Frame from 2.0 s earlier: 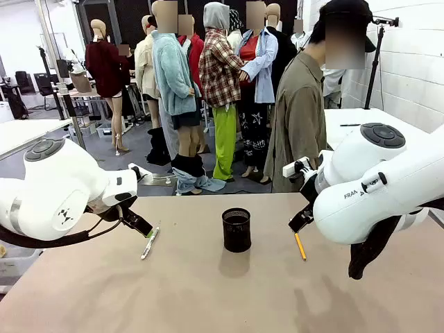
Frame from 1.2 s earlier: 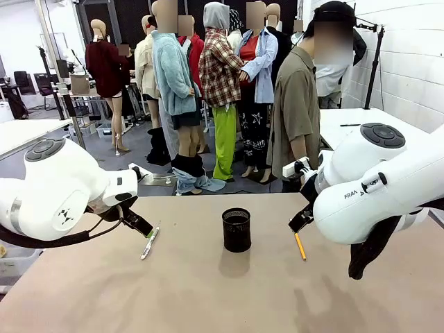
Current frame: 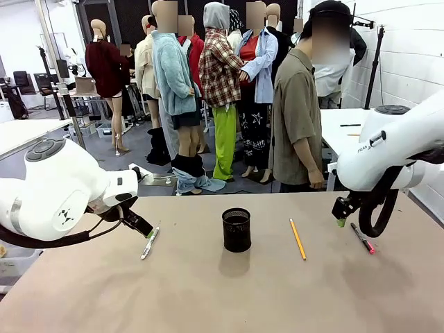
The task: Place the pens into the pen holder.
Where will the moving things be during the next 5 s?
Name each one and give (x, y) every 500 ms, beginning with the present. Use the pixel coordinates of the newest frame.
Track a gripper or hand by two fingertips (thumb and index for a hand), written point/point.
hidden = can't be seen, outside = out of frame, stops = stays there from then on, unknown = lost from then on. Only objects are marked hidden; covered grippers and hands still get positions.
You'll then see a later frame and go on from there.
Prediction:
black and pink pen: (362, 238) (362, 238) (362, 238) (361, 237) (354, 229) (318, 196) (267, 176) (228, 180) (224, 200) (228, 209) (232, 218)
short yellow pencil: (358, 135) (358, 135) hidden hidden (345, 120) hidden hidden hidden (343, 124) hidden hidden
hand on the left: (324, 183)/(320, 189) (334, 150)/(330, 159) (362, 137)/(366, 142) (355, 131)/(357, 135) (341, 123)/(340, 127) (336, 122)/(337, 127) outside outside outside outside outside
robot's right gripper: (367, 218)/(341, 226) (370, 228)/(343, 234) (370, 235)/(348, 240) (364, 239)/(356, 240) (356, 231)/(353, 232) (313, 191)/(311, 192) (262, 169)/(261, 170) (222, 180)/(222, 181) (222, 199)/(221, 200) (224, 199)/(224, 200) (229, 206)/(228, 208)

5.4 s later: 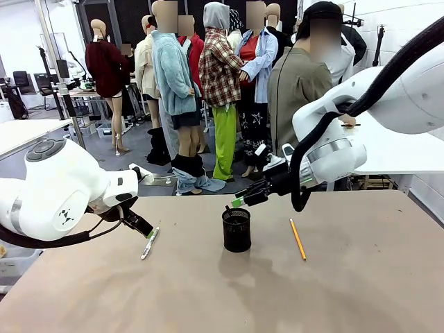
long yellow pencil: (298, 239) (298, 239) (298, 239) (298, 239) (298, 239) (298, 239) (298, 239) (298, 239) (298, 239) (299, 239) (295, 229)
short yellow pencil: hidden hidden (334, 118) hidden hidden hidden (253, 147) (258, 150) (256, 158) (251, 161) (249, 162)
black pen: (350, 125) hidden hidden hidden hidden hidden hidden (258, 152) (256, 159) (251, 162) (248, 163)
white and blue pen: hidden hidden hidden hidden hidden hidden hidden (258, 152) (256, 159) (251, 162) (249, 164)
hand on the left: (352, 124)/(355, 125) outside (333, 118)/(333, 123) outside outside (277, 133)/(276, 139) (259, 142)/(258, 150) (261, 148)/(260, 157) (259, 157)/(256, 164) (254, 158)/(251, 166) (251, 159)/(250, 167)
hand on the right: outside outside (326, 115)/(330, 119) outside outside (271, 130)/(267, 139) (258, 140)/(257, 149) (262, 148)/(259, 163) (261, 157)/(257, 167) (256, 160)/(253, 172) (255, 163)/(253, 173)
robot's right gripper: (237, 198)/(233, 204) (293, 175)/(282, 184) (335, 192)/(318, 204) (332, 193)/(312, 203) (306, 213)/(287, 220) (299, 226)/(280, 232) (302, 226)/(282, 233) (305, 233)/(285, 239) (302, 236)/(289, 240) (297, 238)/(295, 238) (291, 230)/(290, 231)

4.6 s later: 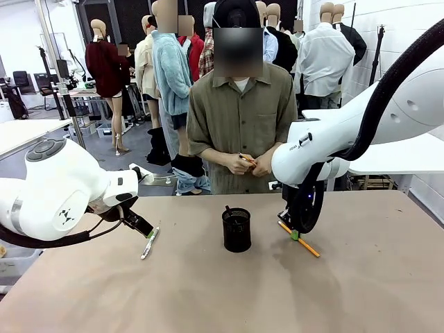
long yellow pencil: (299, 239) (294, 227) (277, 219) (285, 221) (317, 213) (348, 198) (329, 180) (286, 169) (243, 159) (237, 167) (233, 178)
short yellow pencil: (250, 162) (248, 162) (253, 163) (239, 169) (236, 191) (240, 216) (242, 223) stops
black pen: (250, 162) (248, 163) (250, 164) (236, 171) (234, 191) (239, 216) (242, 223) (240, 223) stops
white and blue pen: (250, 163) (248, 164) (252, 166) (237, 174) (234, 195) (236, 218) (237, 226) stops
hand on the left: (253, 159)/(250, 166) (251, 160)/(250, 167) (254, 160)/(251, 166) (239, 164)/(235, 170) (239, 190)/(233, 195) (244, 203)/(236, 207) (240, 175)/(235, 182) (227, 188)/(223, 196) (214, 201)/(211, 210) stops
hand on the right: (255, 161)/(253, 173) (255, 163)/(253, 173) (268, 173)/(271, 184) outside (305, 193)/(308, 200) (304, 196)/(307, 204) (303, 196)/(305, 204) (297, 197)/(300, 204) (291, 197)/(294, 205) (294, 197)/(296, 205) outside
robot's right gripper: (296, 238)/(294, 238) (291, 228)/(290, 228) (275, 219)/(275, 219) (281, 221)/(281, 222) (313, 208)/(314, 209) (354, 210)/(355, 211) (326, 171)/(327, 172) (270, 157)/(270, 158) (243, 159)/(243, 160) (234, 169)/(234, 170) (232, 179)/(232, 179)

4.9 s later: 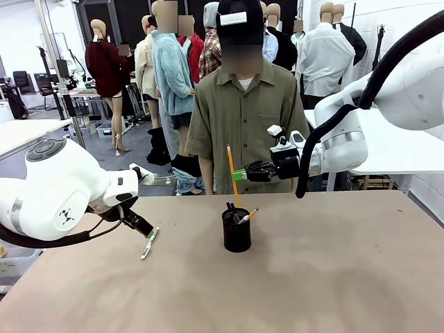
long yellow pencil: (233, 176) (232, 189) (233, 195) (237, 201) (236, 210) (231, 216) stops
hand on the left: (214, 201)/(211, 210) (222, 201)/(219, 210) (223, 201)/(221, 210) (224, 201)/(221, 210) (225, 201)/(222, 210) outside outside outside outside outside outside
robot's right gripper: (232, 176)/(232, 176) (231, 187)/(231, 188) (231, 193)/(231, 195) (236, 187)/(237, 192) (239, 187)/(240, 192) (257, 178)/(258, 183) (315, 179)/(314, 184) (362, 196)/(355, 199) (387, 195)/(375, 197) (397, 187)/(373, 194) (394, 187)/(366, 195)

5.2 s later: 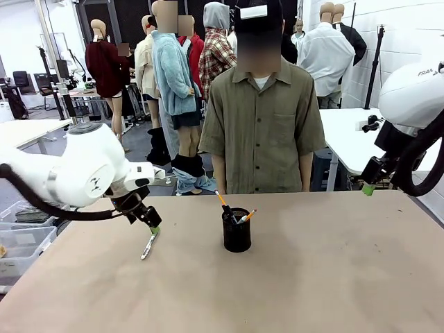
white marker pen: (150, 243) (150, 243) (150, 243) (150, 243) (152, 240) (163, 215) (175, 189) (190, 187) (205, 185) (222, 184) (232, 189)
robot's left gripper: (155, 232)/(135, 221) (165, 240)/(144, 232) (162, 246)/(146, 240) (153, 244)/(147, 242) (153, 244)/(151, 243) (159, 214)/(157, 213) (177, 192)/(176, 190) (199, 190)/(199, 188) (214, 185)/(213, 183) (223, 186)/(223, 184) (237, 189)/(237, 187)

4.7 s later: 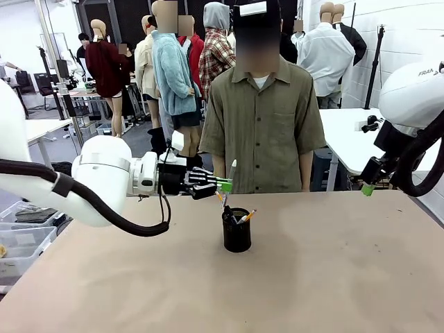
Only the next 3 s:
white marker pen: (229, 184) (235, 193) (239, 201) (238, 206) (237, 228) stops
robot's left gripper: (231, 186)/(230, 184) (241, 193)/(240, 191) (242, 204)/(241, 201) (240, 210)/(240, 208) (239, 212)/(237, 205) (213, 201)/(208, 188) (162, 203)/(156, 193)

